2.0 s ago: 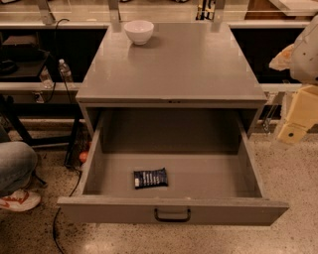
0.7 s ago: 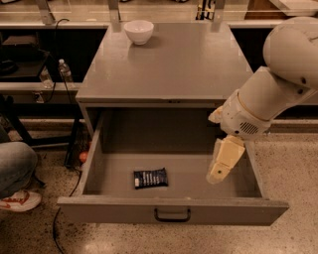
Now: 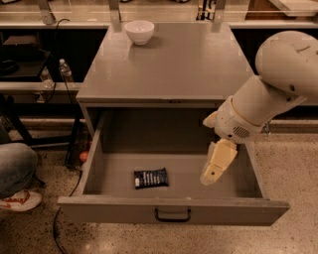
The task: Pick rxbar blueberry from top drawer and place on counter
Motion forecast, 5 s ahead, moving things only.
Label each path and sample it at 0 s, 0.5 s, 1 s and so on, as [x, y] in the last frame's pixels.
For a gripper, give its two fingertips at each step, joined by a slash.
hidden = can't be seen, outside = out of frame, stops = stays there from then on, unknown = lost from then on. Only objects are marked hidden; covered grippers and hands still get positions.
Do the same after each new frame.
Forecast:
robot gripper with yellow fingers: [204, 183]/[204, 123] [184, 180]/[187, 126] [163, 178]/[170, 128] [161, 180]/[168, 130] [154, 186]/[158, 136] [148, 191]/[151, 143] [143, 193]/[149, 147] [140, 194]/[147, 150] [138, 193]/[146, 152] [138, 186]/[143, 158] [138, 178]/[140, 164]

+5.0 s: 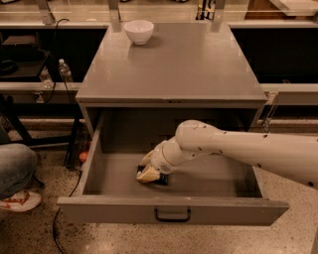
dark blue rxbar snack bar: [153, 176] [156, 169] [167, 149] [167, 145] [175, 137] [190, 124] [198, 115] [198, 108] [198, 90] [188, 76] [182, 72]
robot gripper with yellow fingers: [138, 178]/[140, 164] [141, 171]/[143, 158] [153, 149]/[155, 137] [153, 145]/[155, 133] [161, 137]/[162, 126] [173, 126]/[176, 112] [180, 117]/[183, 103] [180, 110]/[182, 97] [182, 94]/[182, 80] [173, 81]/[172, 68] [168, 75]/[167, 58]

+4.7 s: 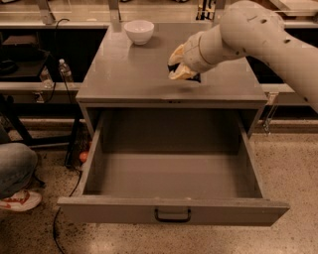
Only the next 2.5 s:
dark blue rxbar snack bar: [184, 72] [181, 72] [177, 73] stops
robot gripper with yellow fingers: [170, 76]/[169, 63] [167, 74]/[166, 56] [164, 72]/[162, 48] [166, 72]/[164, 41] [179, 79]/[177, 36] [192, 86]/[190, 31]

